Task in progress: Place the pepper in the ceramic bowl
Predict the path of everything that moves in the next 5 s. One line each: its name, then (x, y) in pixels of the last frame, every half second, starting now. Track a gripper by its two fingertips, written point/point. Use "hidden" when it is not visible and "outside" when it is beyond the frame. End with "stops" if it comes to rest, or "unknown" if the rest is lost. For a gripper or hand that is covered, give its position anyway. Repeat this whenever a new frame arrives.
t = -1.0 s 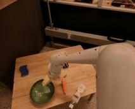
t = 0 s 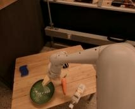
orange carrot-shaped pepper: (64, 85) (64, 85) (64, 85) (64, 85) (64, 85) (64, 85) (64, 85) (64, 85) (65, 85) (64, 83) (60, 79)
robot's right gripper: (56, 80)/(43, 86) (56, 80)/(43, 86) (56, 80)/(43, 86) (60, 74)/(45, 80) (66, 73)/(51, 78) (67, 76)/(54, 80) (70, 78)/(56, 81) (67, 80)/(56, 83) (63, 81)/(60, 82) (62, 80)/(61, 80) (60, 73)/(59, 74)

